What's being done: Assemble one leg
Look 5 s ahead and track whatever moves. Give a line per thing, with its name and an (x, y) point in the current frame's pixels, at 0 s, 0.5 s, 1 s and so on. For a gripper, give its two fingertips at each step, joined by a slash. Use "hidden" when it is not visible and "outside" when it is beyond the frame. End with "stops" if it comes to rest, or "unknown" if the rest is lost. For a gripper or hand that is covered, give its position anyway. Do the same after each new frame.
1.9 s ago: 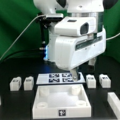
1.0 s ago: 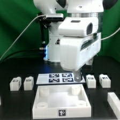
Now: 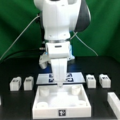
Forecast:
white square tabletop: (61, 101) (61, 101) (61, 101) (60, 101) (69, 104) (82, 108) (86, 109) stops
gripper: (60, 86)/(59, 79) (59, 92)/(58, 85) (59, 88)/(58, 88) (58, 88)/(58, 88) (62, 90)/(62, 90) (78, 94)/(78, 93) (81, 95)/(81, 94) (81, 96)/(81, 94) (82, 99)/(80, 91) (81, 99)/(80, 91) (84, 93)/(84, 86)

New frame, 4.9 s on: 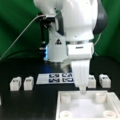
white table leg with markers: (105, 81) (105, 81) (105, 81) (105, 81) (105, 81) (105, 81) (105, 81) (106, 81) (107, 80) (107, 80) (105, 73)
gripper: (82, 97)/(81, 89) (95, 83)/(104, 77) (101, 80)/(117, 76) (100, 79)/(118, 76) (100, 77)/(117, 75) (101, 79)/(118, 77) (103, 80)/(119, 80) (101, 82)/(117, 81) (105, 81)/(113, 81) (105, 81)/(113, 81) (104, 76)/(112, 76)

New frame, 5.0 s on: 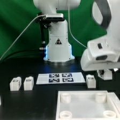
white square tabletop: (87, 109) (87, 109) (87, 109) (87, 109) (87, 109) (87, 109) (87, 109) (87, 109) (88, 108) stops
white table leg with markers: (105, 73) (102, 52) (103, 62) (105, 71) (106, 80) (107, 86) (108, 92) (110, 97) (111, 99) (110, 100) (110, 100)
gripper: (104, 76)/(112, 76) (99, 48)/(109, 48) (102, 49)/(112, 47) (103, 63)/(114, 62) (100, 72)/(111, 71) (96, 73)/(108, 71) (100, 83)/(112, 81) (104, 87)/(116, 85) (105, 91)/(116, 90) (104, 91)/(115, 90) (97, 93)/outside

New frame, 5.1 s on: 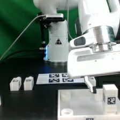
white square tabletop: (87, 107) (87, 107) (87, 107) (87, 107) (87, 107) (88, 108) (88, 109) stops
white table leg with markers: (110, 100) (110, 100) (110, 100) (110, 100) (110, 100) (110, 100) (111, 101) (112, 102) (111, 102) (111, 103) (110, 102)
gripper: (97, 93)/outside (97, 93)/outside (98, 94)/outside (98, 94)/outside (101, 95)/outside (105, 94)/(117, 93) (106, 93)/(115, 97) (111, 92)/(114, 98) (108, 90)/outside (96, 95)/outside (101, 97)/(117, 97)

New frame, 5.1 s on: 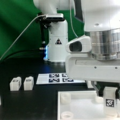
white table leg with markers: (110, 102) (111, 103) (113, 104) (112, 103) (112, 103) (111, 103) (111, 103) (113, 104) (112, 104) stops
gripper: (102, 96)/(118, 98) (103, 96)/(112, 100) (107, 94)/(110, 100) (106, 93)/outside (98, 99)/outside (103, 99)/outside (104, 98)/(114, 102) (110, 96)/(112, 102) (108, 94)/outside (101, 96)/outside (101, 99)/outside

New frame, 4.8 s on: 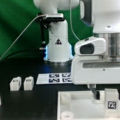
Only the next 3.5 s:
gripper: (101, 99)/outside (106, 98)/outside (106, 98)/(116, 102) (111, 97)/(113, 103) (112, 95)/(113, 105) (111, 93)/(117, 106) (117, 75)/outside (117, 76)/outside

